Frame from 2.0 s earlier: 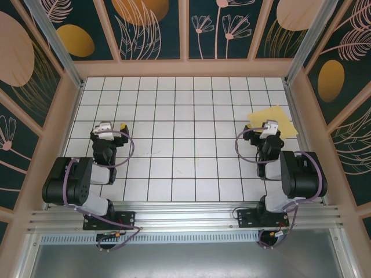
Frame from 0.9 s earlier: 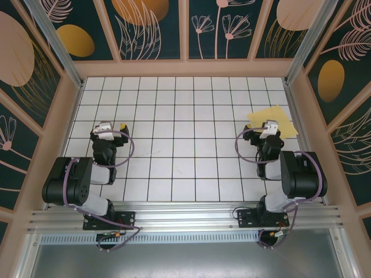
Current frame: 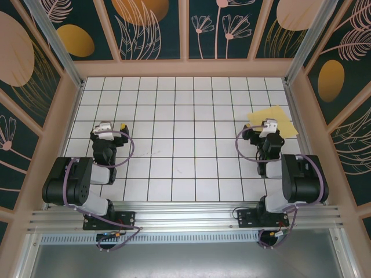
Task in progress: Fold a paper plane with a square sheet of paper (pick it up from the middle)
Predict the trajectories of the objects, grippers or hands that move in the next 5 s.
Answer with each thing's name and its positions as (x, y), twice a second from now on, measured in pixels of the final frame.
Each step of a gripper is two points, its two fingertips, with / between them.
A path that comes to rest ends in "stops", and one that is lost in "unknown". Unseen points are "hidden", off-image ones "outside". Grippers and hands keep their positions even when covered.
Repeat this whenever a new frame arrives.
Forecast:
yellow square paper sheet: (272, 125) (272, 125) (272, 125) (272, 125) (264, 126) (251, 127) (239, 131) (233, 137) (223, 144) (221, 145) (213, 155)
robot's left gripper: (101, 127)/(122, 125) (101, 127)/(122, 125) (92, 123)/(114, 119) (91, 124)/(108, 114) (103, 128)/(117, 119) (108, 130)/(122, 122) (123, 136)/(135, 129) (132, 145)/(143, 137) (138, 148)/(149, 141) stops
robot's right gripper: (249, 124)/(268, 126) (252, 115)/(270, 121) (244, 122)/(259, 130) (244, 126)/(259, 135) (249, 119)/(262, 129) (241, 124)/(252, 133) (225, 132)/(240, 140) (227, 135)/(242, 144) (211, 143)/(226, 153) (225, 131)/(241, 139) (221, 143)/(235, 154)

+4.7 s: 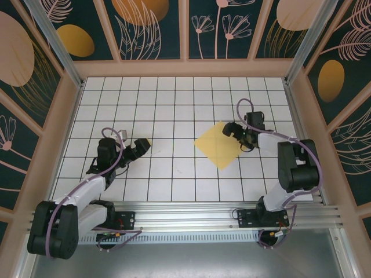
yellow square paper sheet: (221, 145) (207, 162) (203, 164) (201, 163) (196, 154) (195, 148) stops
robot's left gripper: (139, 150)/(150, 142) (139, 151)/(150, 144) (136, 151)/(148, 144) (134, 152)/(146, 144) (135, 150)/(148, 142) (136, 145)/(149, 138) (127, 135)/(141, 129) (126, 136)/(140, 129) (126, 137)/(140, 130) stops
robot's right gripper: (226, 132)/(241, 140) (211, 150)/(226, 160) (190, 158)/(202, 157) (180, 163)/(191, 162) (177, 143)/(187, 148) (182, 130)/(200, 135) (187, 135)/(204, 137) (187, 140)/(204, 142) stops

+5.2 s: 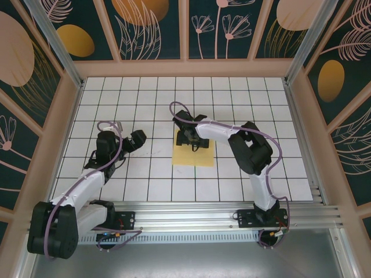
yellow square paper sheet: (194, 148) (194, 149) (194, 151) (195, 152) (195, 152) (195, 152) (195, 152) (193, 149) (187, 140) (189, 142) (195, 147)
robot's left gripper: (129, 140)/(143, 133) (132, 142)/(145, 135) (132, 142)/(146, 135) (133, 142)/(146, 135) (134, 142)/(147, 135) (134, 142)/(147, 135) (134, 142)/(147, 135) (135, 142)/(148, 135) (137, 143)/(150, 135) (145, 141)/(155, 133) (163, 141)/(174, 135)
robot's right gripper: (184, 142)/(203, 144) (184, 145)/(203, 146) (185, 148)/(204, 149) (186, 151)/(205, 154) (187, 148)/(201, 150) (185, 146)/(202, 148) (186, 148)/(202, 150) (190, 148)/(197, 149) (182, 133)/(187, 135) (190, 142)/(195, 145) (199, 144)/(209, 149)

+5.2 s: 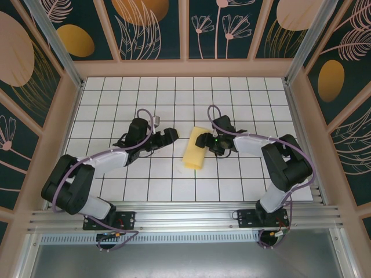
robot's left gripper: (168, 140)/(178, 135) (169, 138)/(179, 133) (168, 139)/(179, 134) (169, 140)/(179, 135) (169, 140)/(179, 135) (177, 138)/(177, 138) (186, 140)/(186, 140) (191, 143)/(191, 143) stops
robot's right gripper: (198, 144)/(210, 149) (201, 148)/(213, 151) (199, 147)/(212, 151) (199, 147)/(212, 151) (199, 147)/(212, 151) (199, 148)/(213, 152) (199, 148)/(213, 152) (199, 148)/(213, 152) (199, 148)/(213, 152) (198, 147)/(212, 151) (206, 140)/(207, 141)

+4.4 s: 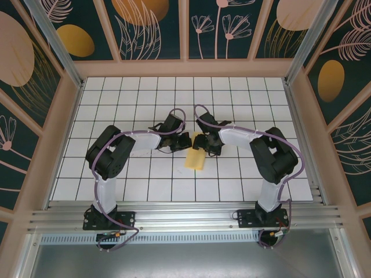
robot's right gripper: (199, 148)/(213, 151) (205, 141)/(212, 143) (202, 146)/(202, 146) (205, 157)/(206, 157) (204, 153)/(204, 153) (204, 160)/(205, 161) (200, 160)/(201, 160) (202, 163)/(203, 164) (200, 168)/(201, 168) (200, 162)/(200, 163) (204, 149)/(205, 149)

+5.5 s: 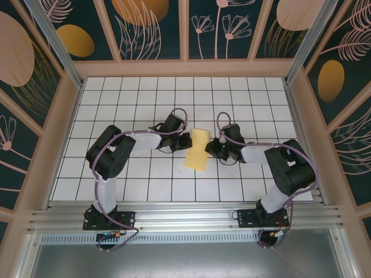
robot's right gripper: (206, 149)/(207, 150) (207, 145)/(207, 146) (207, 138)/(207, 139) (207, 141)/(208, 142) (208, 136)/(209, 137) (208, 132)/(209, 133) (209, 133)/(210, 134) (207, 130)/(208, 131) (207, 140)/(208, 141) (201, 153)/(202, 154) (201, 159)/(203, 160)

